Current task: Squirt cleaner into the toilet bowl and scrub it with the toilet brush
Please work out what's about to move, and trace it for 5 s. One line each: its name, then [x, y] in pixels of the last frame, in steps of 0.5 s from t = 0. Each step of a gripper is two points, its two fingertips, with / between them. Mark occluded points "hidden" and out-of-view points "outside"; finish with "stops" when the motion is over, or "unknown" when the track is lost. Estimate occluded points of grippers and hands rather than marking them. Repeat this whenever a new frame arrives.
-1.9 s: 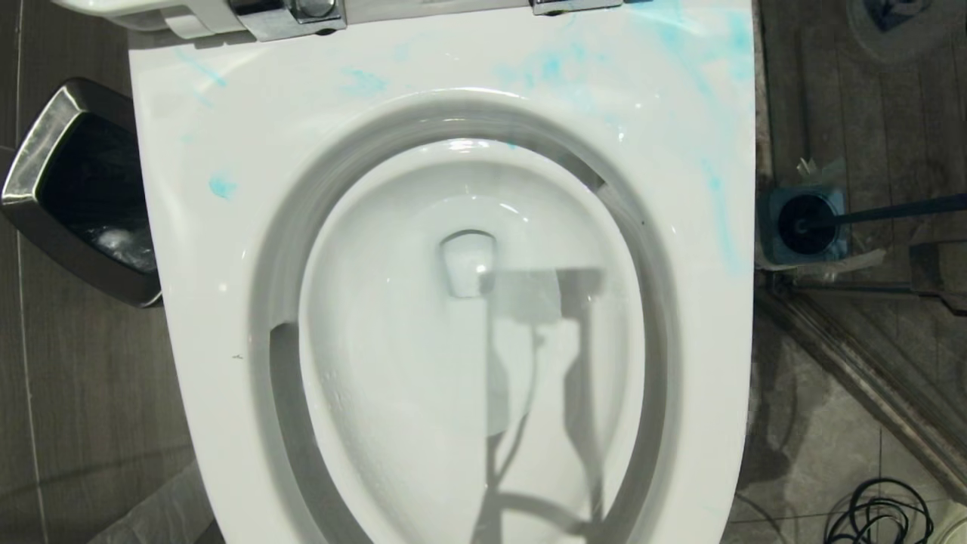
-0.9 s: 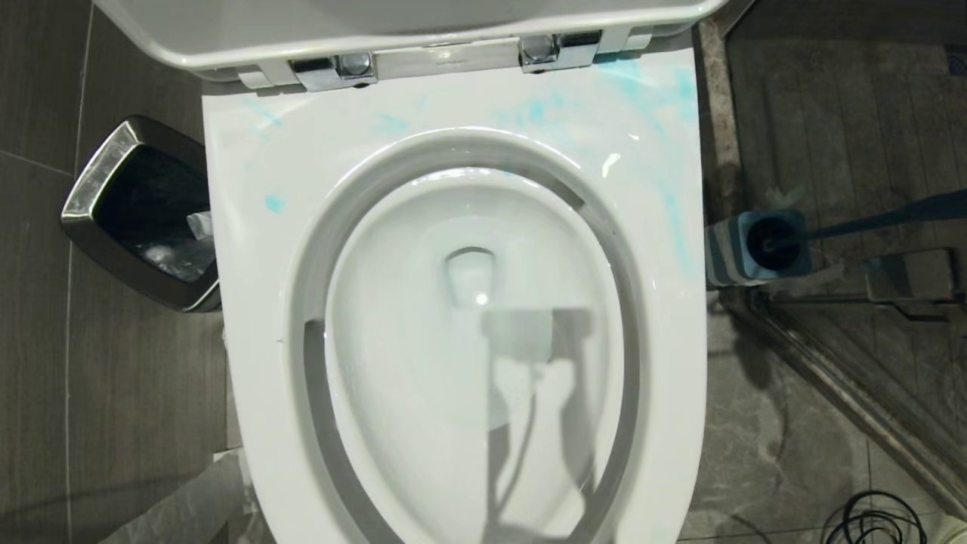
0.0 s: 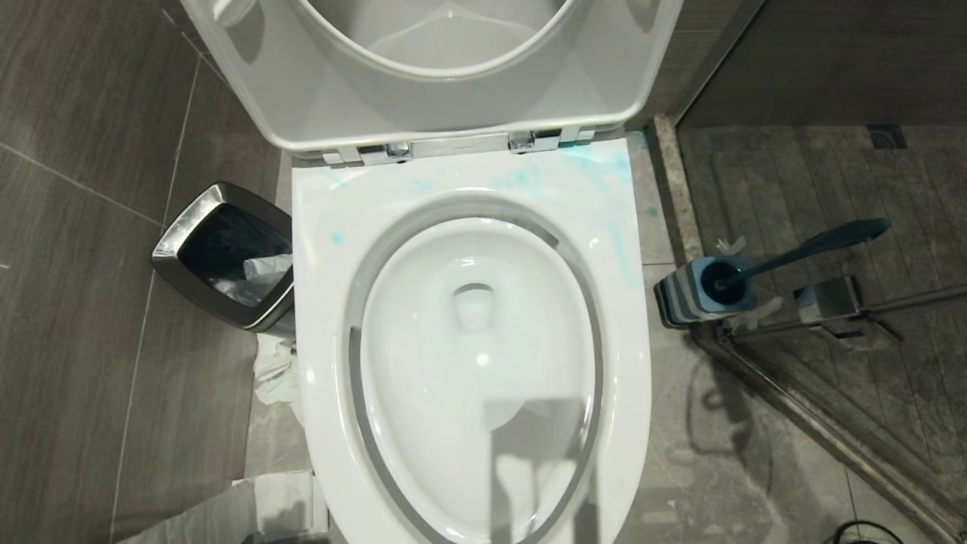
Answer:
white cleaner bottle with orange cap: hidden hidden [939, 43] [912, 57] [881, 40] [768, 54] [698, 76] [675, 100] [651, 123] [644, 132] [648, 131]
blue toilet brush with black bristles: [790, 257] [763, 274] [763, 277] [763, 277] [763, 277] [763, 277] hidden hidden hidden hidden hidden
robot's right gripper: outside outside outside [952, 25]/outside [868, 41]/outside [725, 93]/[757, 13] [676, 108]/[677, 35] [658, 131]/[644, 65] [637, 160]/[612, 104] [634, 166]/[608, 112] [634, 169]/[608, 115]

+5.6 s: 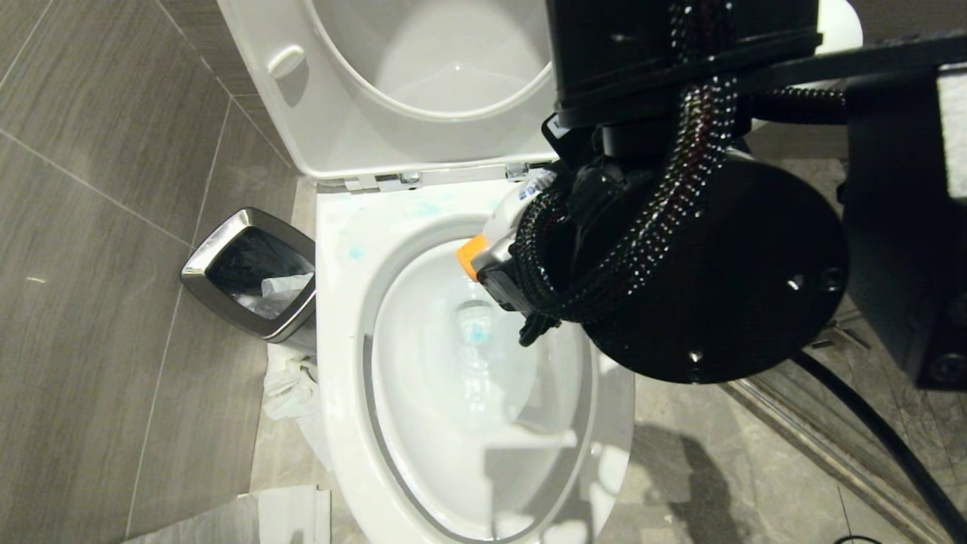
white cleaner bottle with orange cap: [653, 130] [657, 129] [657, 108] [706, 106] [763, 106] [786, 83] hidden [766, 7] [703, 68] [767, 78] [784, 74]
robot's right gripper: [645, 163]/[615, 112] [649, 161]/[619, 110] [645, 138]/[624, 80] [674, 112]/[674, 42] [685, 65]/outside outside outside outside [685, 83]/[721, 18] [758, 29]/[807, 23] [757, 59]/[802, 48]

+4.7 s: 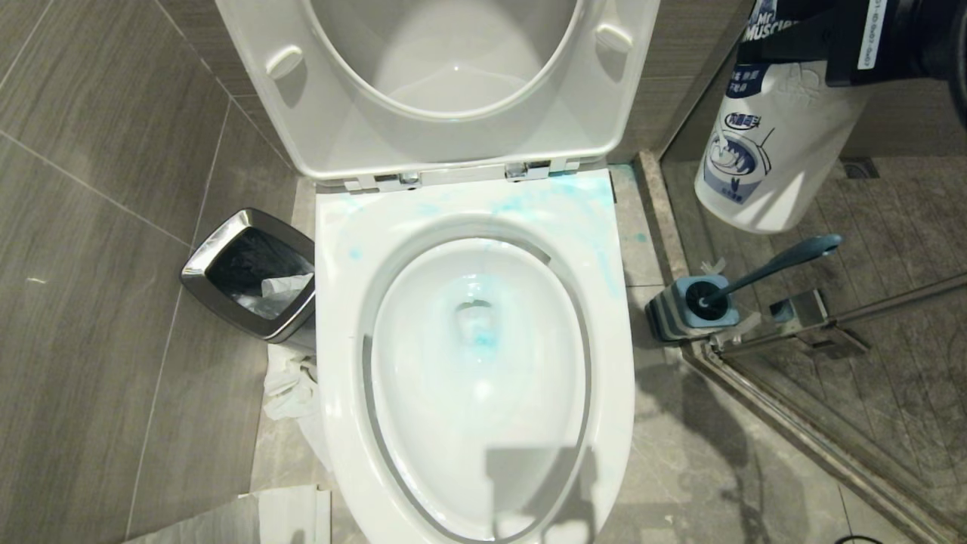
white cleaner bottle with orange cap: [793, 76] [780, 73] [762, 77] [745, 91] [731, 106] [720, 119] [712, 129] [715, 131] [718, 132] hidden hidden
blue toilet brush with black bristles: [763, 277] [763, 277] [763, 277] [763, 277] [765, 274] [768, 271] [780, 265] [814, 250] [848, 234] [868, 225] [879, 221]
robot's right gripper: [776, 27]/[825, 22] [751, 70]/[794, 60] [741, 76]/[778, 68] [723, 97]/[755, 90] [694, 117]/[724, 109] [690, 131]/[719, 122] [682, 141]/[710, 133] [674, 143]/[702, 134] [666, 123]/[693, 115] [665, 109]/[693, 100] [661, 100]/[689, 91]

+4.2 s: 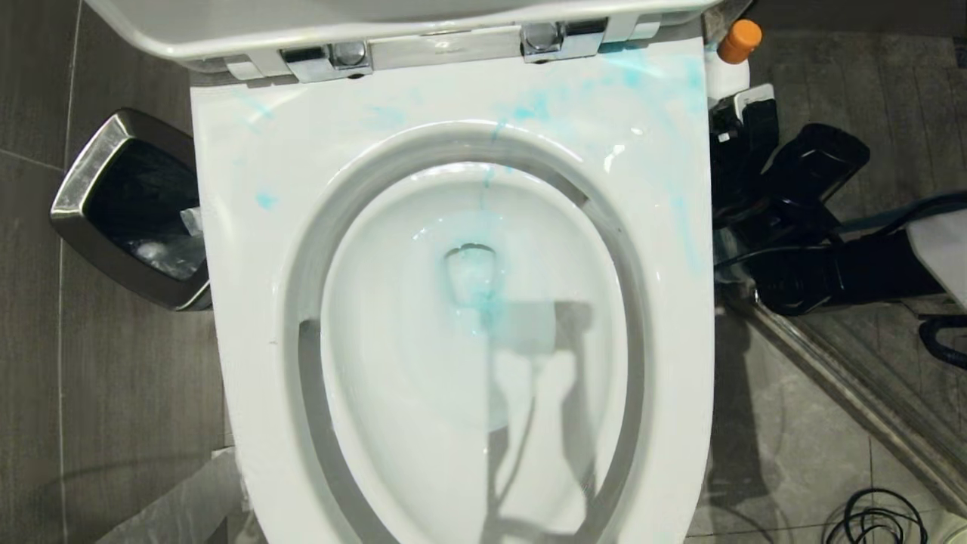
blue toilet brush with black bristles: [861, 228] [873, 224] [884, 219] [891, 216] [891, 216] [891, 216] [891, 216] hidden [891, 216] stops
robot's right gripper: [664, 119]/[692, 111] [664, 100]/[691, 91] [657, 106]/[684, 97] [648, 130]/[674, 121] [639, 139]/[665, 130] [626, 161]/[674, 144] [640, 200]/[699, 177] [713, 208]/[750, 199] [762, 251]/[764, 250] [796, 262]/[815, 259] [804, 305]/[874, 295]

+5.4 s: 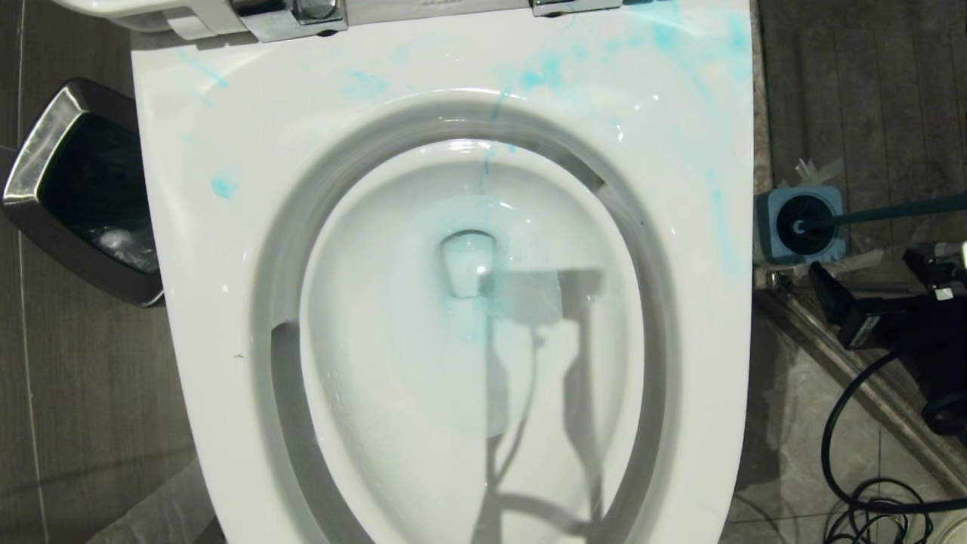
blue toilet brush with black bristles: [891, 216] [891, 210] [891, 202] [888, 186] [886, 170] [898, 139] [912, 113] [940, 95] [949, 79] [946, 83] [872, 98]
robot's right gripper: [814, 270]/[904, 258] [823, 216]/[921, 197] [844, 161]/[914, 146] [881, 143]/[896, 140] [914, 122]/[931, 119] [952, 47]/outside outside outside outside outside outside

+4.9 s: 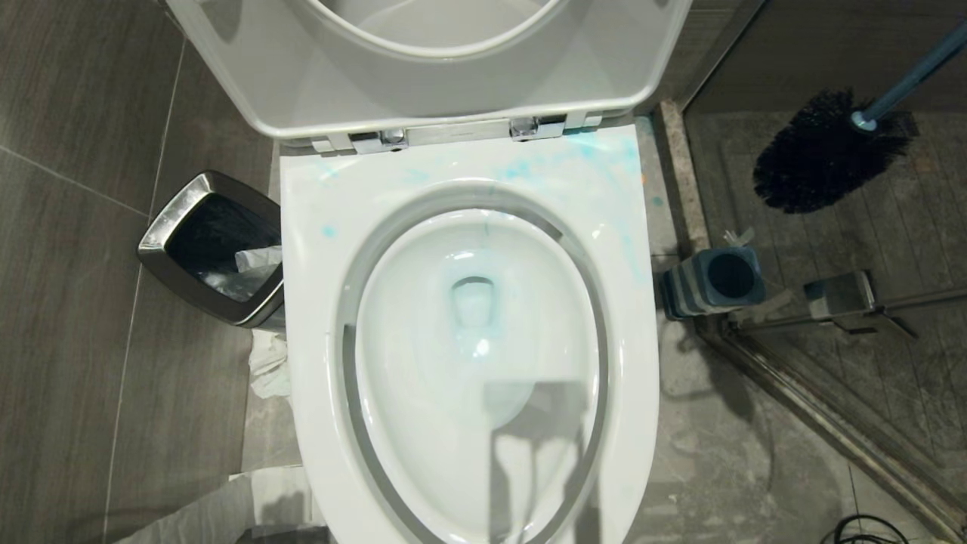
blue toilet brush with black bristles: [890, 97] [758, 109] [619, 135] [519, 180] [488, 224] [477, 230] [468, 210] [460, 217] [445, 269] [453, 267] [460, 265]
robot's right gripper: outside outside [616, 6]/[635, 3] [479, 151]/[494, 146] [479, 223]/[490, 219] [460, 240]/[470, 236] [455, 184]/[466, 179] [444, 210]/[455, 205] [437, 264]/[447, 259] [443, 252]/[454, 246] [449, 244]/[461, 238]

